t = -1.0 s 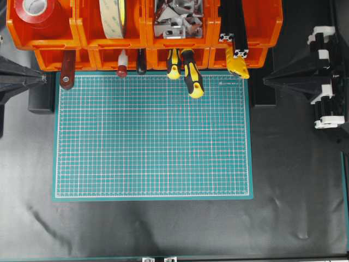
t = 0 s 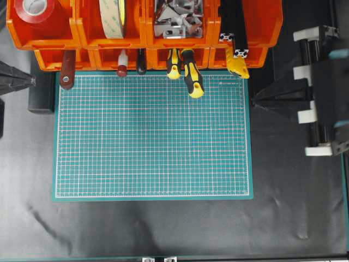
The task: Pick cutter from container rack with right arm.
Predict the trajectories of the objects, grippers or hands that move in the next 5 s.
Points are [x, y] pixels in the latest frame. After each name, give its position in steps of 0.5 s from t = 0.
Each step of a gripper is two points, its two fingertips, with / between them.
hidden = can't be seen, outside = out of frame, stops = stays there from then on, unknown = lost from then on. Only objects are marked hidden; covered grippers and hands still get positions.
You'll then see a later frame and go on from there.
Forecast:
yellow cutter knife: [233, 55] [233, 55] [233, 55] [233, 55] [233, 55] [233, 55] [229, 55] [231, 64] [237, 105] [204, 146] [168, 155]
robot's left gripper: [23, 68]/[22, 73] [25, 71]/[24, 76] [28, 72]/[27, 77] [28, 72]/[28, 78] [28, 73]/[28, 79] [30, 75]/[29, 80] [29, 75]/[28, 80] [28, 75]/[27, 80] [20, 74]/[19, 79] [18, 74]/[17, 80] outside
robot's right gripper: [256, 106]/[255, 99] [258, 110]/[259, 104] [255, 118]/[257, 98] [241, 109]/[247, 75] [232, 95]/[240, 63] [231, 84]/[238, 55] [229, 83]/[232, 67] [232, 94]/[237, 79] [238, 135]/[245, 117] [200, 184]/[203, 168] [177, 180]/[173, 167]

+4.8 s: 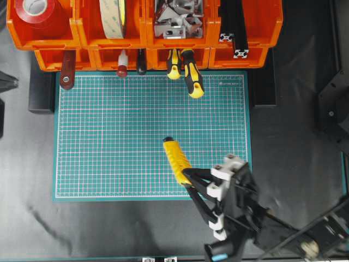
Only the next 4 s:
yellow cutter knife: [178, 162] [156, 147] [143, 140] [143, 143] [145, 144] [149, 145] [153, 146] stops
robot's left gripper: [2, 69]/[1, 74] outside outside outside outside outside [1, 72]/[0, 77] stops
robot's right gripper: [185, 188]/[183, 175] [164, 169]/[159, 157] [155, 163]/[149, 152] [156, 168]/[149, 157] [165, 178]/[152, 152] [173, 184]/[166, 151] [196, 178]/[193, 137] [259, 143]/[254, 100] [295, 112]/[292, 73]

